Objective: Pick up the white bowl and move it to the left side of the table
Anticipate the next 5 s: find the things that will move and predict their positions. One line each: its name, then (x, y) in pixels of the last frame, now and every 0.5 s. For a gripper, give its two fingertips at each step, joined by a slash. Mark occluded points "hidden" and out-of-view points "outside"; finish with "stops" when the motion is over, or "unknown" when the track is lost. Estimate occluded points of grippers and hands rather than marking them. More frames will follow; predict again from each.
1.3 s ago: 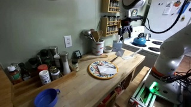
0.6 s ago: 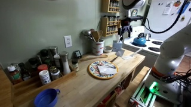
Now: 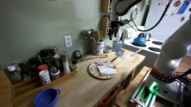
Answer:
gripper: (115, 37)/(111, 40) (110, 42)/(108, 46) (111, 47)/(110, 51) (111, 47)/(110, 52) (107, 48)/(108, 53) (108, 50)/(109, 54) (107, 49)/(108, 54) (108, 51)/(108, 52) (108, 51)/(108, 51) (109, 49)/(109, 50) (110, 52)/(111, 53)

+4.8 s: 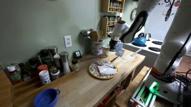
white bowl: (107, 47) (105, 50) (99, 49) (92, 54) (89, 60) (87, 67) (85, 74) (80, 80) (75, 85) (73, 85) (72, 86)
metal spoon: hidden (107, 50) (101, 50) (94, 54) (91, 60) (89, 67) (86, 74) (81, 80) (76, 85) (74, 86) (73, 88)
gripper: (110, 50)/(110, 51) (109, 52)/(110, 53) (104, 52)/(105, 53) (96, 56)/(97, 57) (96, 63)/(96, 63) (94, 72)/(95, 72) (93, 76)/(94, 76) (88, 80)/(89, 80) (84, 85)/(85, 85) (80, 86)/(82, 86) (76, 83)/(85, 84)

